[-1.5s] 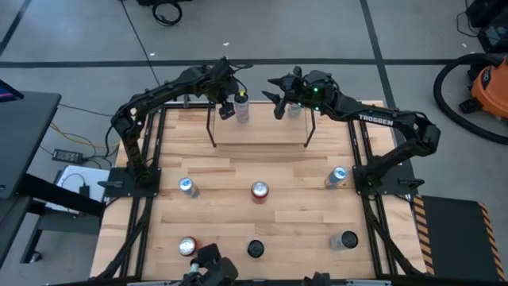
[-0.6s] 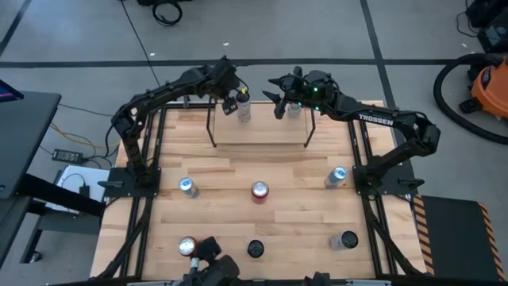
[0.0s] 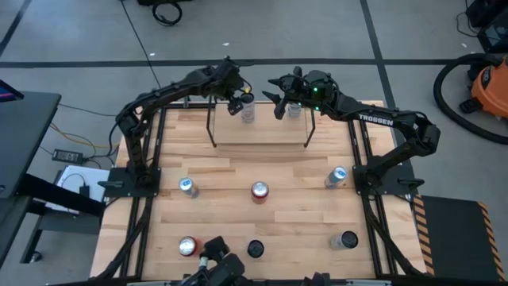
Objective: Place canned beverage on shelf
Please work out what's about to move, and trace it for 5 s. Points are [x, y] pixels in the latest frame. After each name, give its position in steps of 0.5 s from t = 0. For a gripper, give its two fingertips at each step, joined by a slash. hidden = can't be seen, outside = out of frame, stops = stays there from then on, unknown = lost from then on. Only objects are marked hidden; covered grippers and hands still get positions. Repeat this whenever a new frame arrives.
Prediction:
clear can with black lid: [248, 108] [252, 108] [256, 109] stops
robot's left gripper: [233, 91]/[240, 102] [242, 92]/[248, 104] [234, 87]/[240, 99] [223, 78]/[230, 91] [210, 74]/[218, 87] stops
robot's right gripper: [263, 92]/[269, 81] [264, 91]/[269, 81] [268, 92]/[273, 82] [266, 95]/[270, 84] [254, 97]/[258, 86] [253, 100]/[258, 90] [252, 101]/[258, 91] [251, 100]/[257, 90] [251, 104]/[258, 90] [252, 107]/[259, 93] [254, 105]/[260, 94]

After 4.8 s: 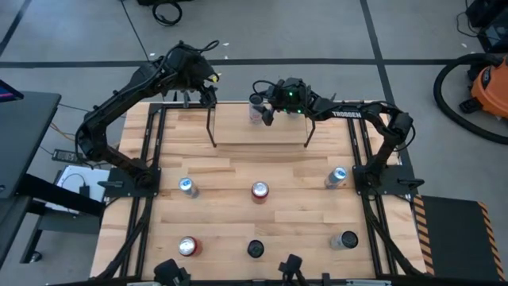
clear can with black lid: [256, 109] [261, 107] [265, 106] [270, 103] [277, 98] [278, 101] [277, 104] stops
robot's right gripper: [253, 106]/[260, 94] [258, 102]/[264, 92] [265, 100]/[271, 91] [265, 97]/[272, 88] [277, 91]/[286, 82] [275, 98]/[283, 89] stops

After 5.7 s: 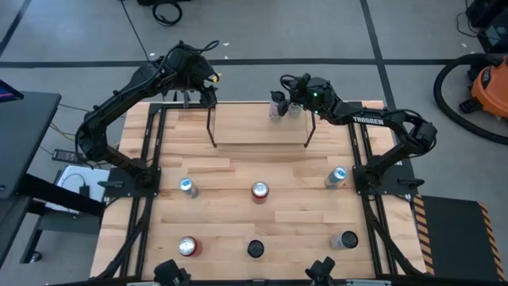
red soda can: [260, 192] [260, 192] [260, 192] [260, 192] [260, 192] [260, 192] [260, 192] [259, 192] [255, 184] [250, 161] [253, 129]
robot's left gripper: [209, 75]/[217, 89] [208, 76]/[217, 90] [208, 88]/[215, 101] [211, 96]/[217, 110] stops
robot's right gripper: [271, 91]/[281, 81] [272, 90]/[279, 78] [276, 113]/[280, 101] [275, 159]/[272, 145] [274, 181]/[267, 166] [267, 198]/[259, 180] [260, 196]/[256, 178] [260, 200]/[257, 181] [257, 192]/[255, 177] [246, 165]/[246, 148] [252, 129]/[254, 114]

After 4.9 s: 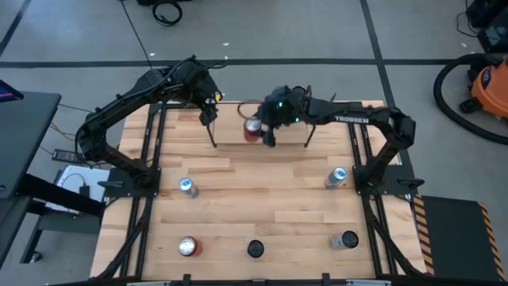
robot's right gripper: [250, 134]/[252, 119] [251, 128]/[253, 114] [250, 130]/[252, 116] [253, 126]/[256, 111] [249, 130]/[252, 116] [250, 132]/[253, 118] [249, 134]/[252, 118] [246, 127]/[249, 111] [245, 125]/[247, 108] [258, 141]/[258, 131] [258, 141]/[258, 141]

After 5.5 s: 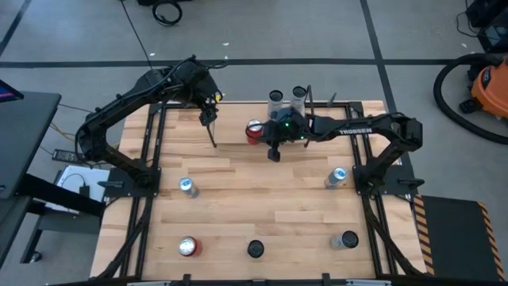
red soda can: [254, 133] [253, 131] [252, 128] [251, 125] [251, 123] [253, 117] stops
robot's left gripper: [212, 97]/[218, 110] [212, 96]/[219, 109] [213, 96]/[219, 109] [214, 94]/[220, 108] [214, 94]/[220, 108] [214, 94]/[220, 108] [214, 94]/[220, 108] [214, 94]/[221, 107] [236, 108]/[240, 122] [247, 123]/[247, 137] [255, 126]/[256, 138]
robot's right gripper: [257, 140]/[257, 140] [258, 134]/[258, 134] [255, 133]/[255, 133] [249, 132]/[249, 132] [249, 125]/[249, 125] [252, 118]/[252, 118] [248, 122]/[248, 122] [265, 95]/[265, 95] [276, 89]/[276, 89] [278, 90]/[279, 90] [279, 92]/[279, 92]

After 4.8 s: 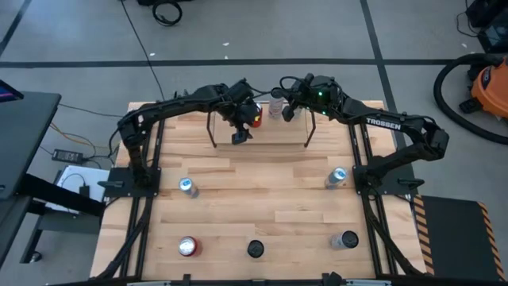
robot's left gripper: [252, 125]/[252, 138] [258, 123]/[259, 135] [254, 116]/[256, 128] [255, 114]/[257, 126] [253, 112]/[256, 124] [251, 112]/[254, 124] [231, 120]/[235, 131] [220, 137]/[223, 149] [209, 155]/[213, 168] [202, 155]/[206, 169] [190, 158]/[196, 173]
robot's right gripper: [279, 91]/[279, 91] [277, 94]/[277, 94] [277, 95]/[277, 95] [277, 95]/[277, 95] [277, 95]/[277, 95] [277, 95]/[277, 95] [277, 95]/[277, 95] [277, 96]/[277, 96] [278, 98]/[278, 98] [276, 101]/[276, 101] [275, 102]/[275, 102]

